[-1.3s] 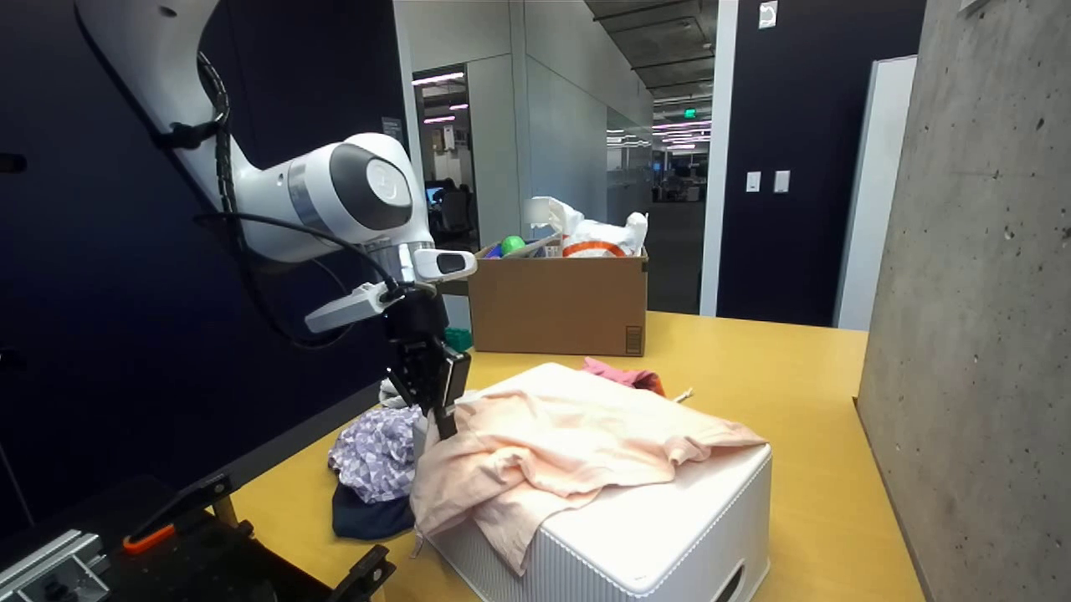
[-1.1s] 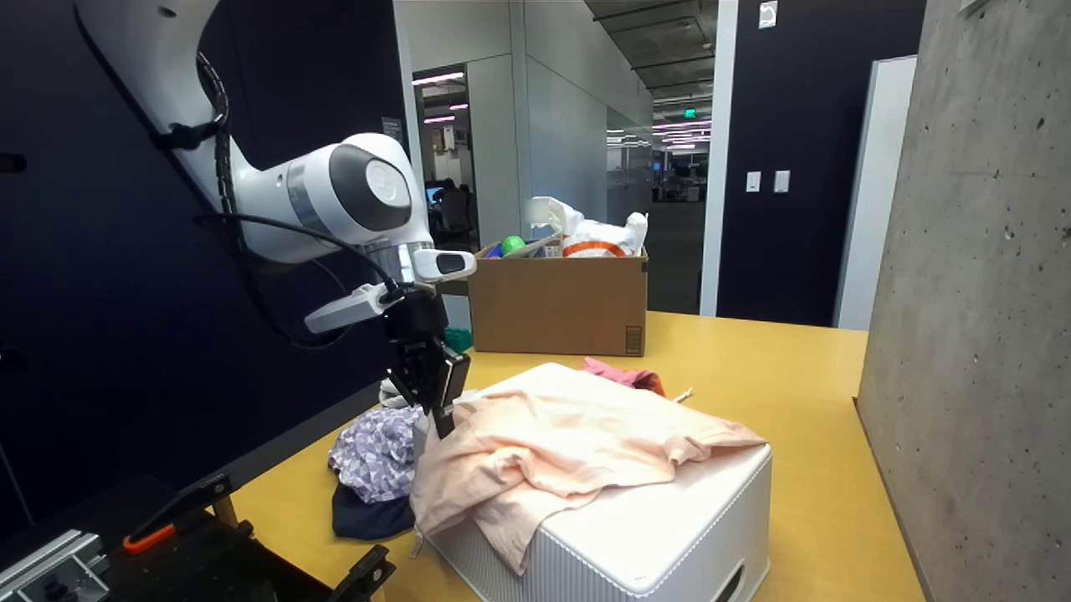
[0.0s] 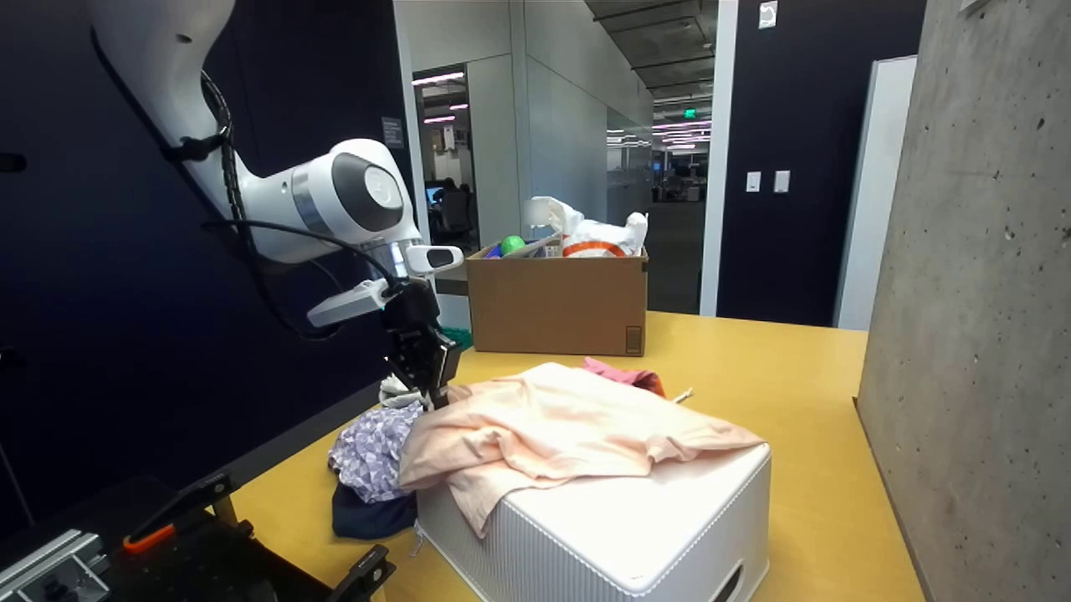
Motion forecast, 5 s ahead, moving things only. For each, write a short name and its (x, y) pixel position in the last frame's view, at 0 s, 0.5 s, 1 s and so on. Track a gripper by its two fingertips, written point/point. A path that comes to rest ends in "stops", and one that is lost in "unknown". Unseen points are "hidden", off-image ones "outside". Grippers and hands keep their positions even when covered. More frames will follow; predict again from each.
peach cloth: (556, 435) (547, 429) (541, 425) (577, 392) (626, 384) (658, 394) (661, 408) (664, 415) stops
gripper: (444, 413)/(442, 413) (436, 407)/(434, 407) (443, 391)/(441, 391) (520, 300)/(518, 301) (645, 247)/(643, 248) (654, 310)/(652, 311) (638, 345)/(636, 346) (634, 397)/(632, 397) (644, 399)/(612, 397) (674, 393)/(611, 388) (691, 409)/(629, 400)

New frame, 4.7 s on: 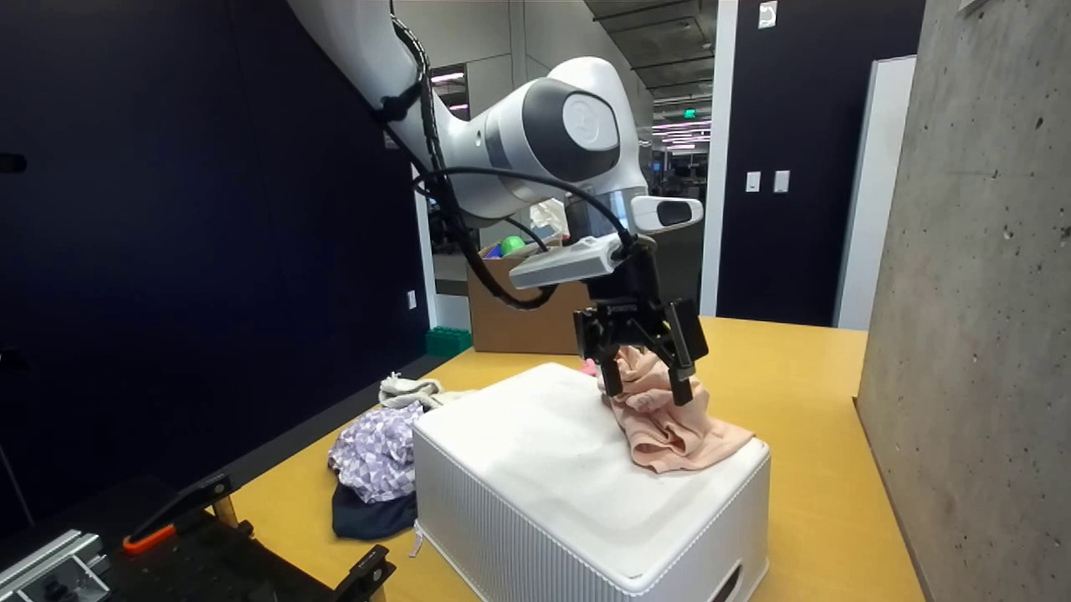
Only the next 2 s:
gripper: (683, 402)/(619, 395) (690, 408)/(630, 397) (689, 428)/(632, 411) (682, 444)/(626, 422) (650, 439)/(599, 415)

